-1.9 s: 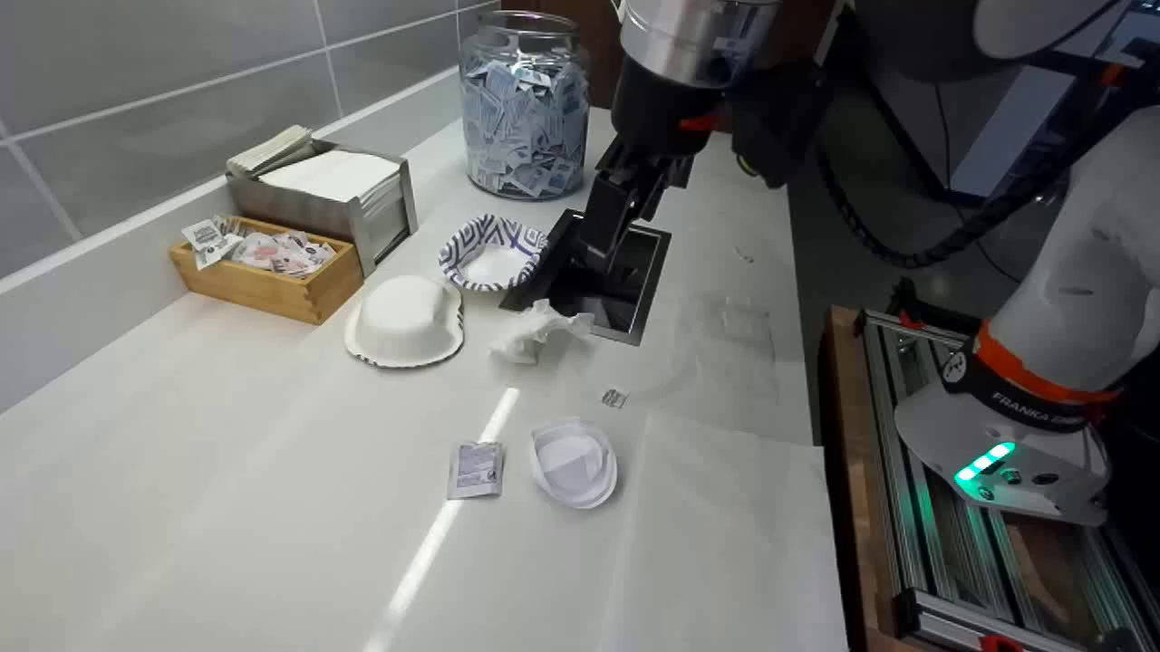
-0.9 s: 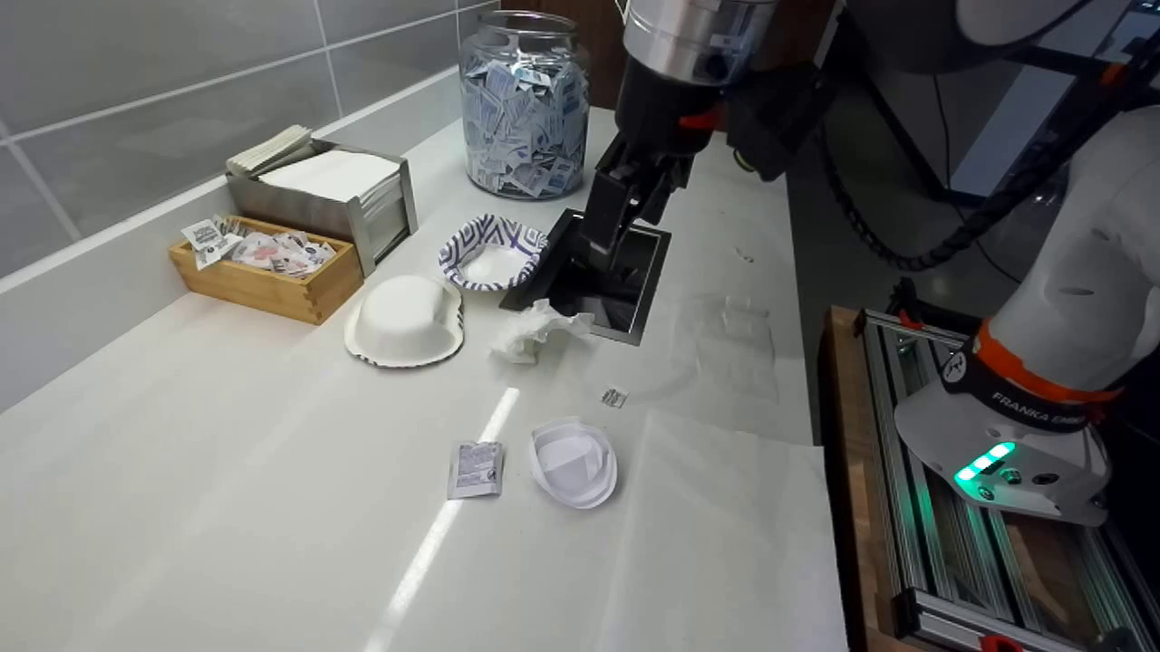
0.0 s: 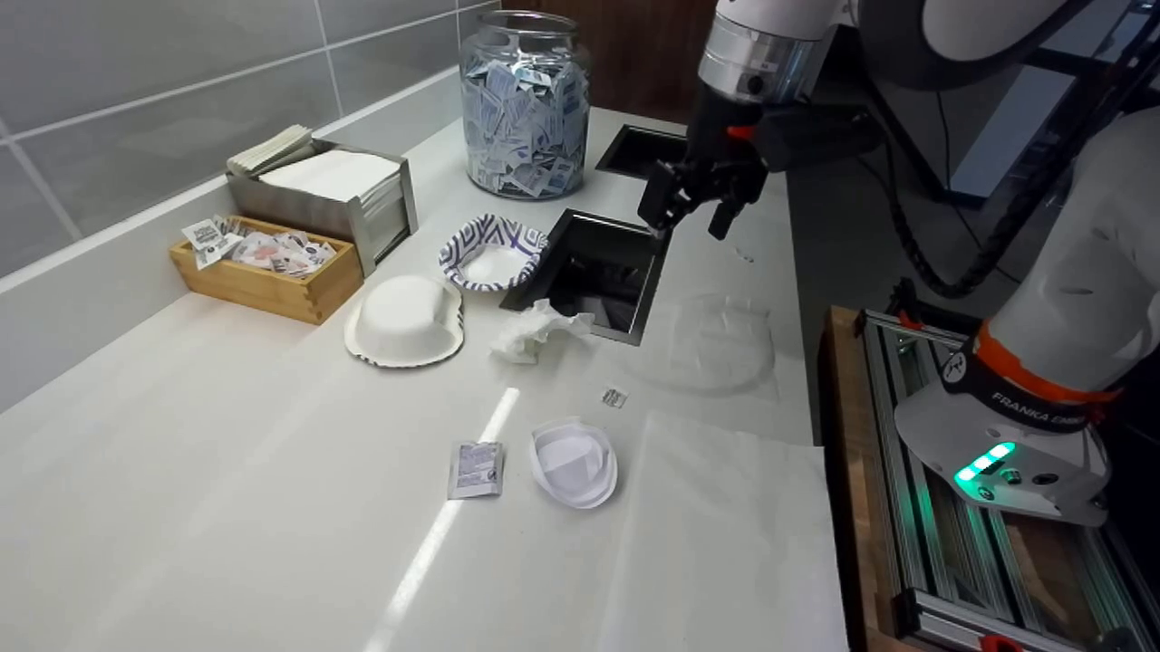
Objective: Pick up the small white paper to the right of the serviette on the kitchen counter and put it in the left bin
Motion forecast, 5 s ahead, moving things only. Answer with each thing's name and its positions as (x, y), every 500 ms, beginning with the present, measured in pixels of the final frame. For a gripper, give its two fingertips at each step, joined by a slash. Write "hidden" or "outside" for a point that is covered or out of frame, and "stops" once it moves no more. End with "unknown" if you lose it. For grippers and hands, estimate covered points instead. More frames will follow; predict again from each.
gripper: (713, 236)/(658, 254) (718, 226)/(659, 236) (742, 210)/(682, 208) (760, 213)/(703, 215) (762, 213)/(706, 217) (772, 220)/(719, 229) (765, 223)/(717, 236) (764, 234)/(718, 247) (759, 241)/(715, 254) (742, 251)/(716, 257) (726, 255)/(725, 255)

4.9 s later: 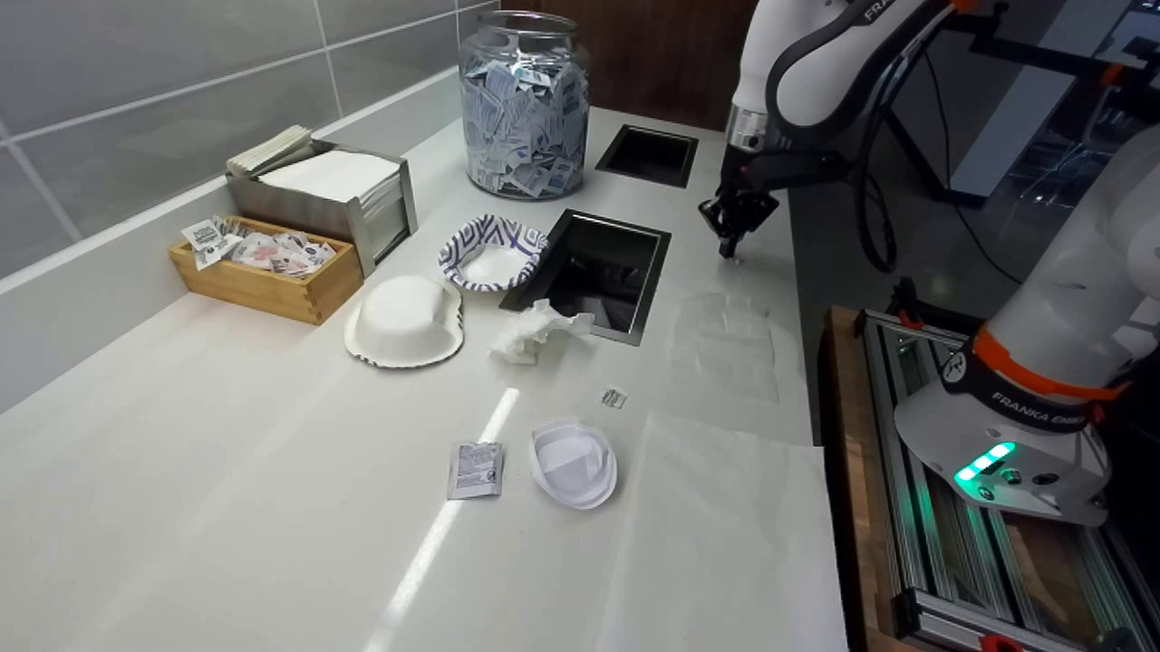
small white paper scrap: (734, 257) (734, 257) (734, 257) (734, 257) (727, 259) (726, 254) (720, 234) (697, 214) hidden hidden hidden
gripper: (727, 254)/(724, 255) (732, 252)/(721, 255) (745, 246)/(709, 255) (739, 251)/(712, 258) (716, 257)/(715, 257) (716, 255)/(715, 256) (712, 231)/(712, 231) (688, 209)/(688, 209) (652, 193)/(651, 193) (630, 198)/(622, 201) (640, 192)/(608, 203)

